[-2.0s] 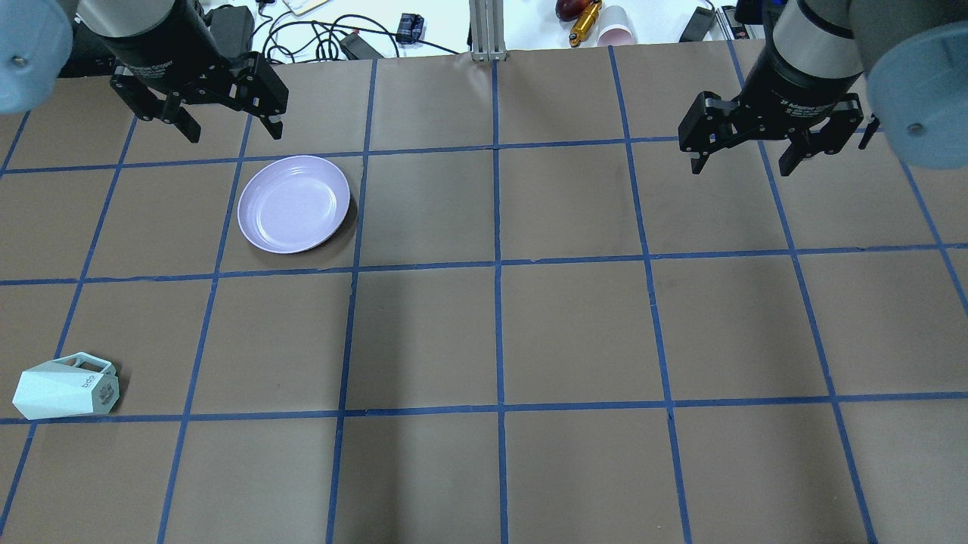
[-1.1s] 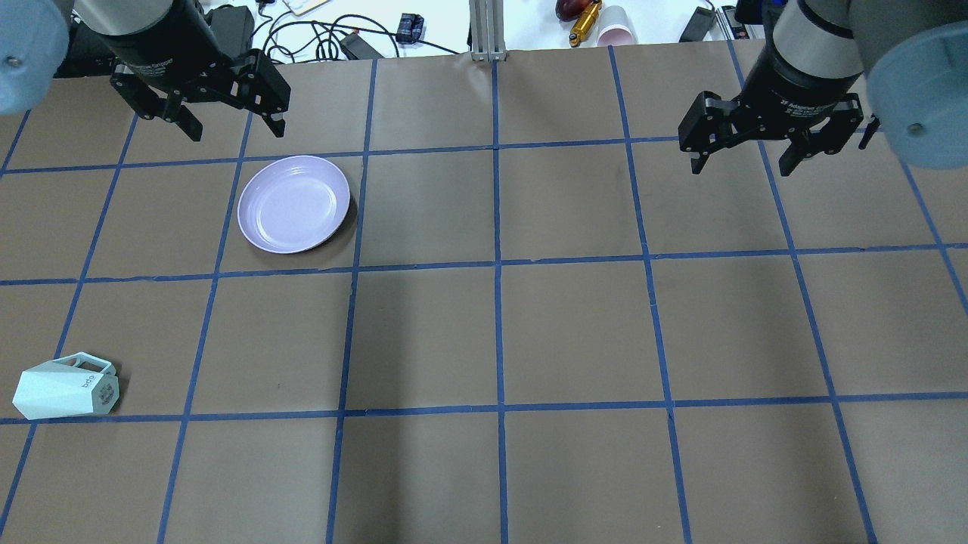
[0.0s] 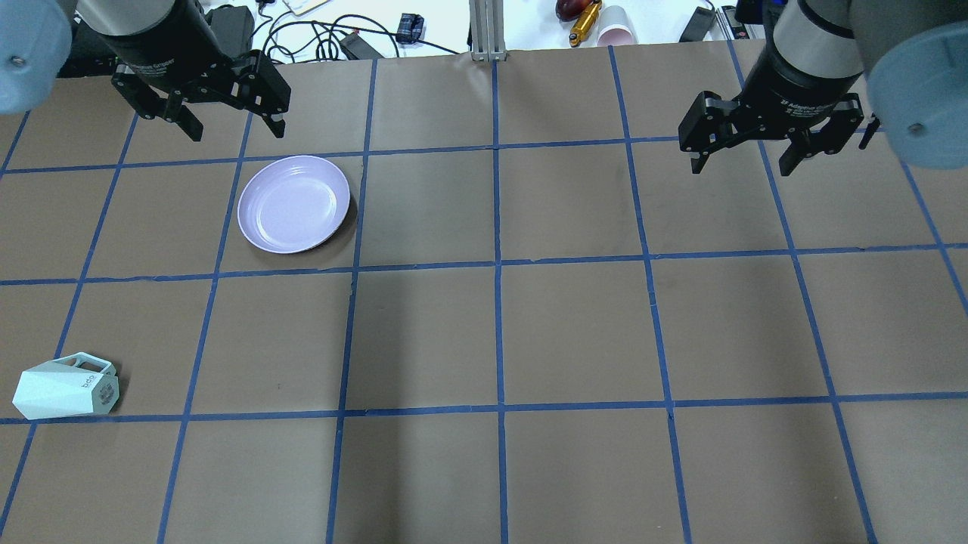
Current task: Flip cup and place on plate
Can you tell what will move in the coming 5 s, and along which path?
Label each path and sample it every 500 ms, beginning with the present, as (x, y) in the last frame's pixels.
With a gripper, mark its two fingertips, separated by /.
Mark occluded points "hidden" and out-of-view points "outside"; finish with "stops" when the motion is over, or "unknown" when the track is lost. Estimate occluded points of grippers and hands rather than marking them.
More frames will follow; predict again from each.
left gripper: (198, 139)/(280, 136) (190, 142)/(272, 137) (153, 143)/(236, 136) (87, 152)/(169, 146) (14, 181)/(86, 174) (0, 223)/(9, 212) outside outside outside outside outside

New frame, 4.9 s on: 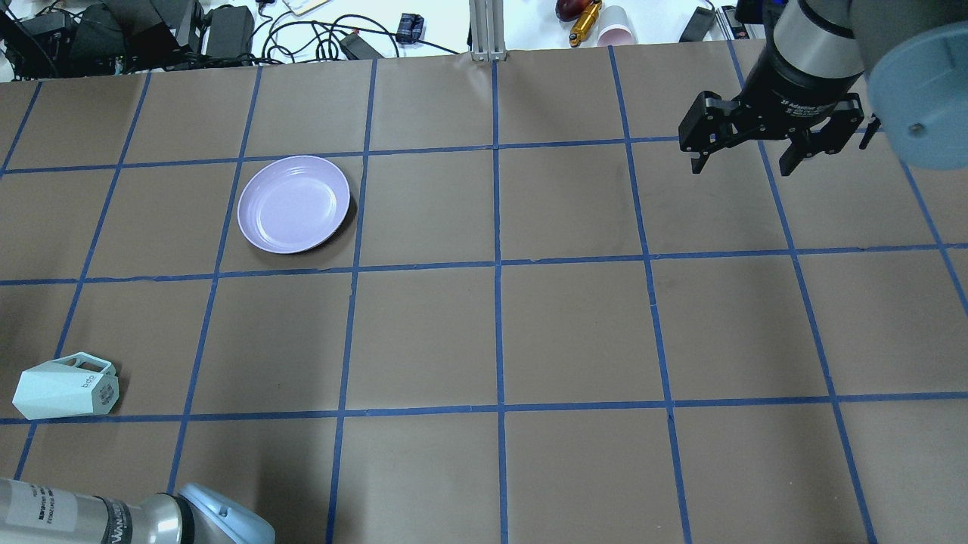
left gripper: outside outside (18, 399)/(9, 383) (27, 399)/(18, 387) (36, 399)/(27, 390) (44, 398)/(35, 392) (50, 396)/(43, 389) (57, 393)/(50, 386) (68, 391)/(65, 385) stops

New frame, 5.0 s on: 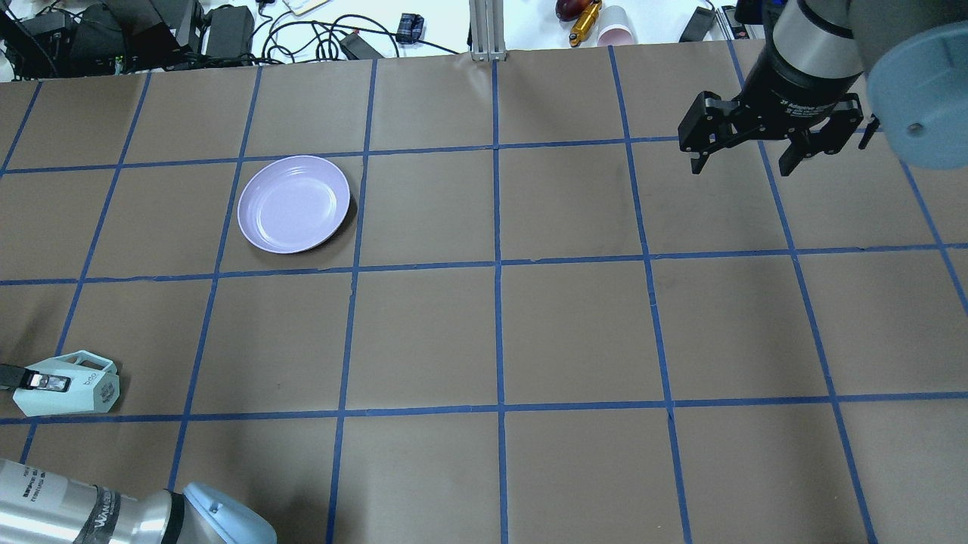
mint green faceted cup: (67, 385) (58, 375) (53, 367) (50, 362) (49, 340) (73, 296) (111, 246) (166, 205) (212, 172) (245, 169) (266, 174)
left gripper: (71, 388)/(70, 384) (67, 379)/(64, 374) (63, 372)/(60, 366) (62, 366)/(59, 360) (63, 345)/(60, 339) (90, 299)/(90, 292) (131, 245)/(134, 238) (184, 203)/(193, 195) (228, 173)/(242, 165) (255, 174)/(274, 168) (272, 181)/(295, 176)

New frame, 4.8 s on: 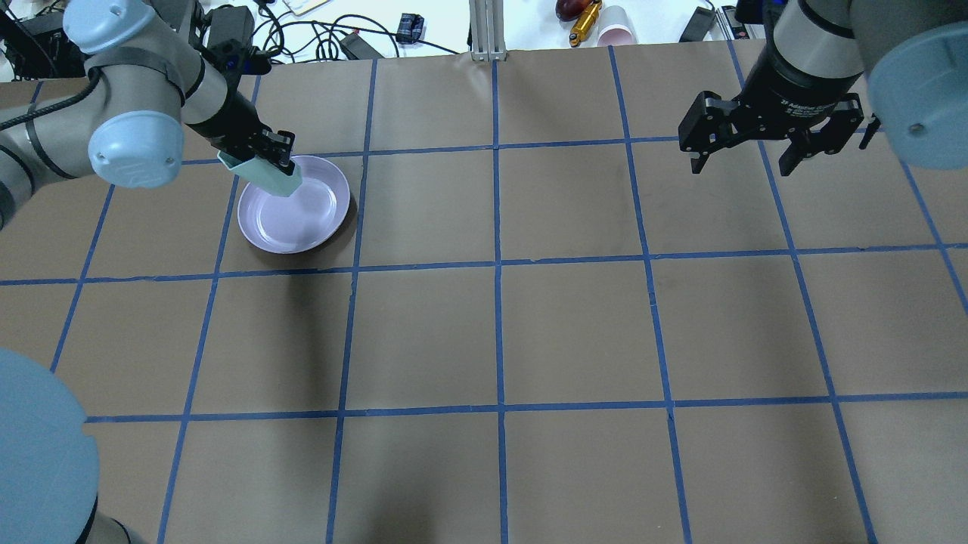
mint green faceted cup: (262, 168) (271, 181) (280, 194) stops
left gripper: (269, 175)/(290, 169) (275, 187)/(300, 182) (281, 198)/(309, 195) (285, 206)/(310, 203) (285, 208)/(312, 207) (278, 208)/(320, 209) (271, 205)/(328, 208) (259, 188)/(327, 196) (232, 171)/(304, 183) (218, 159)/(293, 166) (240, 156)/(320, 156)

